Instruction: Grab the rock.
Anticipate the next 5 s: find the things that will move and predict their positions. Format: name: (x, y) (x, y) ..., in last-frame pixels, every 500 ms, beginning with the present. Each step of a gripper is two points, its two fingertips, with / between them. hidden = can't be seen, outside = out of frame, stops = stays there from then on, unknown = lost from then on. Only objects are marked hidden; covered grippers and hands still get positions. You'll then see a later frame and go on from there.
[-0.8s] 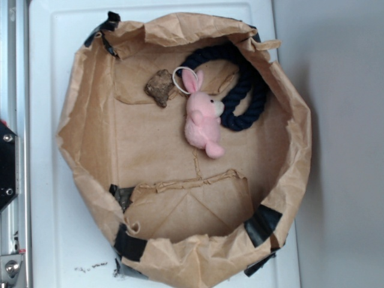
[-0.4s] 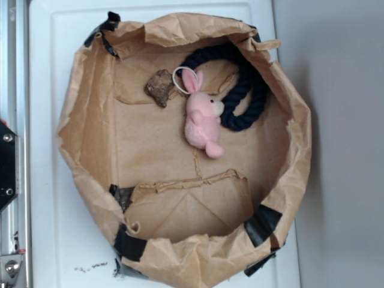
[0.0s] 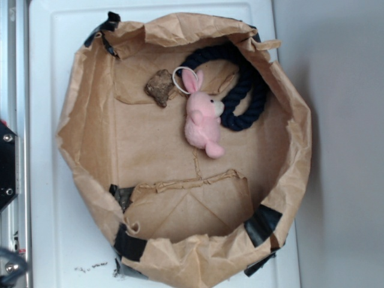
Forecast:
robot's right gripper: outside (3, 175)/(3, 277) (101, 180)/(97, 270) (130, 178)/(128, 265) (165, 169)/(161, 246) (196, 146)/(191, 208) (184, 119)/(172, 176) (182, 114)/(169, 172) (186, 115)/(169, 170) (182, 98)/(159, 148) (156, 106)/(129, 157)

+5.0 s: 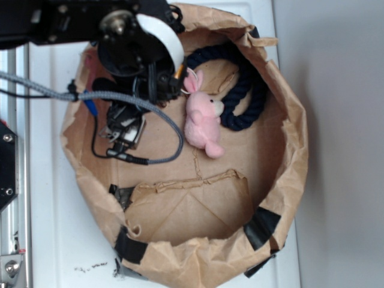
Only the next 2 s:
robot's right gripper: (156, 106)/(129, 157) (179, 106)/(154, 155) (182, 94)/(158, 140) (179, 92)/(158, 137) (173, 103)/(154, 143)

